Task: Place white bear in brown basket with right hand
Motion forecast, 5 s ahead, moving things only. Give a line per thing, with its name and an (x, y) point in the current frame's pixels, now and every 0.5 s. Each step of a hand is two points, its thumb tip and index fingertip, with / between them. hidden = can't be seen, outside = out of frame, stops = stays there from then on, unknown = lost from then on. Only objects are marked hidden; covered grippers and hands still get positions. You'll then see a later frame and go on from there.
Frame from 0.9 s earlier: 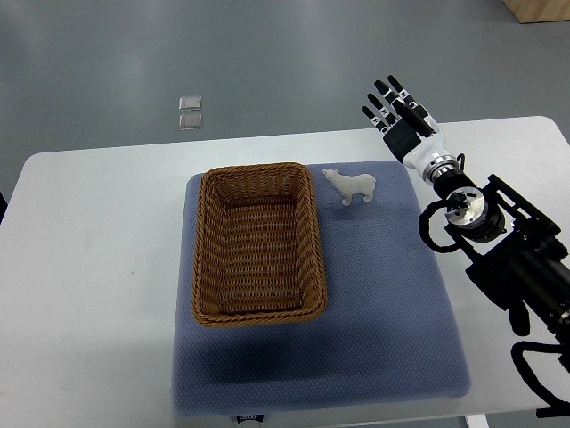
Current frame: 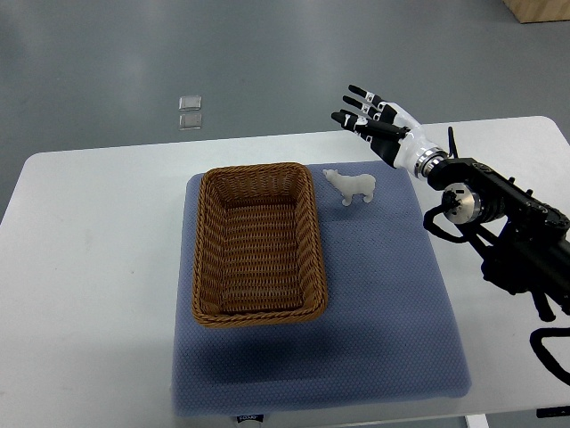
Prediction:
white toy bear: (351, 186) (351, 186) (351, 186) (351, 186) (320, 139) (283, 79) (264, 94) (259, 156) (255, 207) (259, 223) (260, 226)
right robot hand: (347, 121)/(350, 87) (354, 168)/(341, 117) (354, 194)/(338, 145) (348, 200)/(340, 168) (319, 156)/(311, 121) (284, 100)/(274, 57) (266, 115)/(256, 72) (259, 174)/(248, 136) (256, 223)/(242, 189) (264, 235)/(241, 199) (223, 178)/(199, 130)

